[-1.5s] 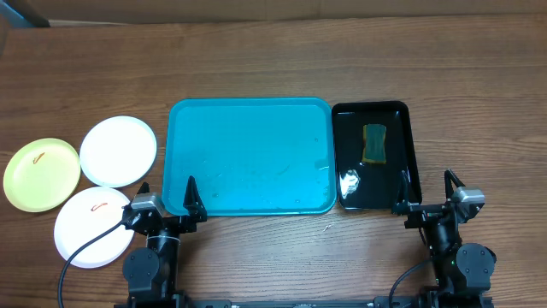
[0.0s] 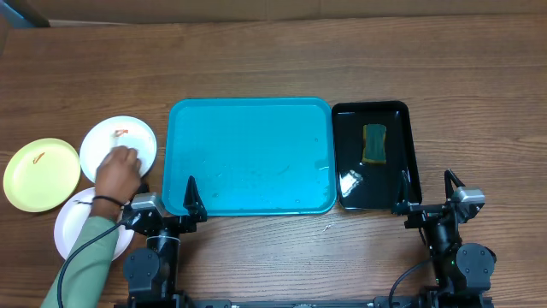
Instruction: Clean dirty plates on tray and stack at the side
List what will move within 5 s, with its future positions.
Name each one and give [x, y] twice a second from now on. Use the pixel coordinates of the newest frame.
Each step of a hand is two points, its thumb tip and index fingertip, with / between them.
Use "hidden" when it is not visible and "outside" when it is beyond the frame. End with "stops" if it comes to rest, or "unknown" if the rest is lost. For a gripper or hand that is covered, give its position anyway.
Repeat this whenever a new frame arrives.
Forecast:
white plate: [118, 151] [118, 151] [118, 151] [113, 139] [227, 151] [277, 133] stops
pale pink plate: [94, 227] [94, 227] [94, 227] [94, 227] [94, 227] [94, 227] [134, 215] [174, 204] [206, 195] stops
light green plate: [41, 175] [41, 175] [41, 175] [41, 175] [41, 175] [41, 175] [41, 175] [41, 175] [42, 172] [131, 137] [191, 121]
human hand: [111, 152]/[118, 147] [102, 181]/[115, 173] [93, 210]/[111, 199] [127, 166]/[122, 164] [188, 177]/[197, 181] [114, 244]/[128, 247] [100, 224]/[114, 230] [87, 205]/[100, 212] [72, 185]/[85, 189] [122, 149]/[117, 144] [100, 87]/[101, 89]

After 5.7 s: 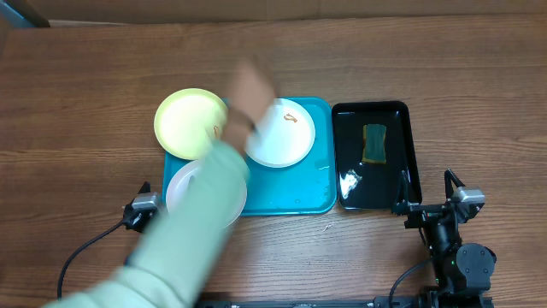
human hand: [245, 62]/[258, 58] [278, 160]/[285, 152] outside outside outside outside outside outside outside outside outside

